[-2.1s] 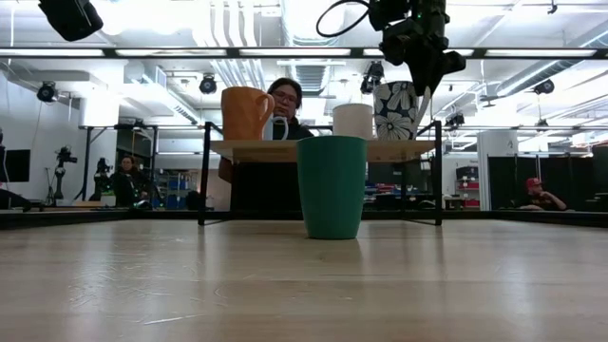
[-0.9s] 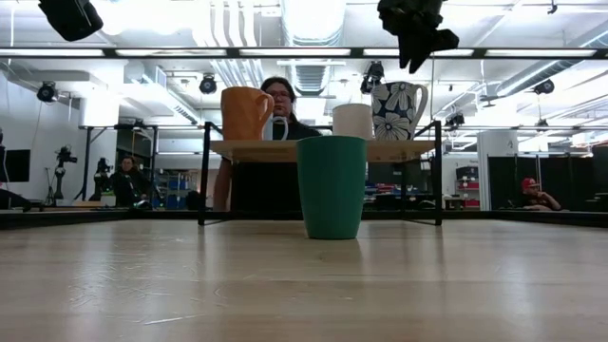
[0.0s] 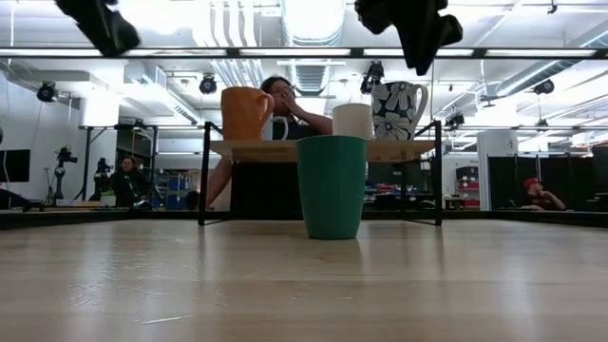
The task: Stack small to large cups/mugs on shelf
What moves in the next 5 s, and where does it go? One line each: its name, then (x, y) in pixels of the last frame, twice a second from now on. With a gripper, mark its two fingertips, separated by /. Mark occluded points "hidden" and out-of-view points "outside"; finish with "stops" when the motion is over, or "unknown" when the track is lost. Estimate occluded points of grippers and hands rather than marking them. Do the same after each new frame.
robot's left gripper: (115, 54)/(110, 48) (181, 56)/(176, 51) (228, 82)/(219, 81) (222, 52)/(216, 52) outside outside outside outside outside outside outside
robot's right gripper: (413, 69)/(420, 75) (417, 25)/(427, 31) (465, 7)/(475, 14) outside outside outside outside outside outside outside outside

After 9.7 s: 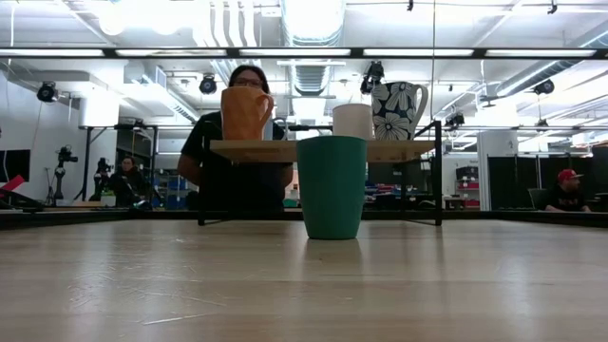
robot's right gripper: outside outside outside (400, 27)/(402, 32) (387, 38)/(391, 39) (399, 58)/(401, 59) outside outside outside outside outside

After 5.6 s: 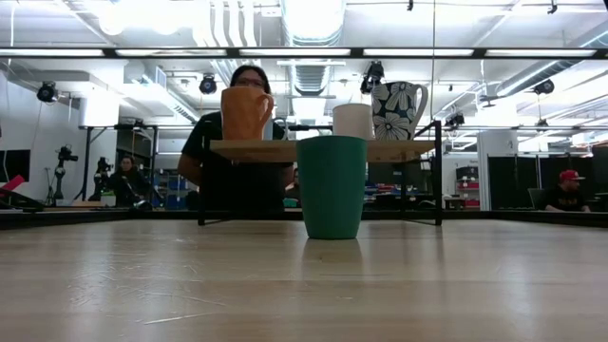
robot's left gripper: outside outside outside outside outside outside outside outside (74, 31)/(74, 26) (73, 50)/(72, 45) (88, 46)/(86, 41)
robot's right gripper: outside outside outside (303, 3)/(319, 21) (328, 41)/(344, 53) (325, 49)/(342, 65) (325, 48)/(342, 65) (325, 48)/(342, 65) (327, 55)/(344, 72) (327, 102)/(344, 113) (329, 115)/(346, 125)

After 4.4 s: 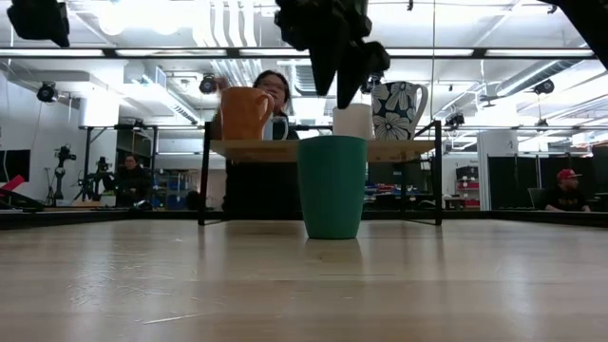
green plastic cup: (332, 186) (332, 186) (332, 186) (332, 186) (332, 186) (332, 186) (333, 186) (340, 185) (350, 174) (336, 131) (321, 87)
robot's left gripper: (69, 50)/(68, 45) (88, 46)/(87, 41) (85, 47)/(84, 41) stops
robot's right gripper: (325, 95)/(342, 107) (330, 115)/(347, 125) (353, 122)/(369, 129) (352, 126)/(363, 131) (351, 141)/(363, 146) (348, 148)/(360, 152) (357, 150)/(364, 154) (362, 154)/(369, 157) (367, 154)/(367, 154) (357, 133)/(357, 133) (341, 74)/(341, 74)

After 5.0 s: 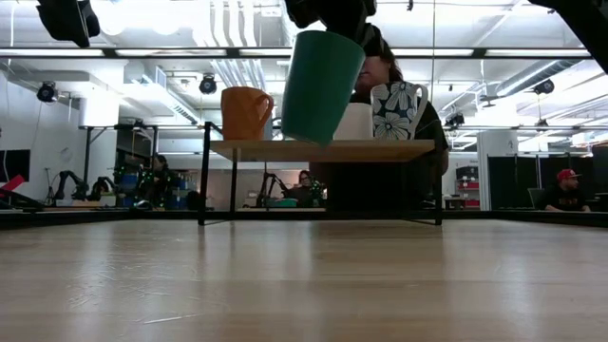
green plastic cup: (321, 87) (341, 120) (361, 152) (363, 169) (360, 179) (351, 184) (336, 186) (335, 186) (340, 187) stops
robot's right gripper: (341, 74)/(341, 74) (344, 78)/(344, 78) (387, 129)/(387, 129) (370, 140)/(370, 140) (371, 150)/(371, 150) (352, 152)/(352, 152) (355, 160)/(355, 160) (353, 160)/(353, 160) (359, 160)/(360, 160) (356, 160)/(364, 161) (294, 75)/(308, 85)

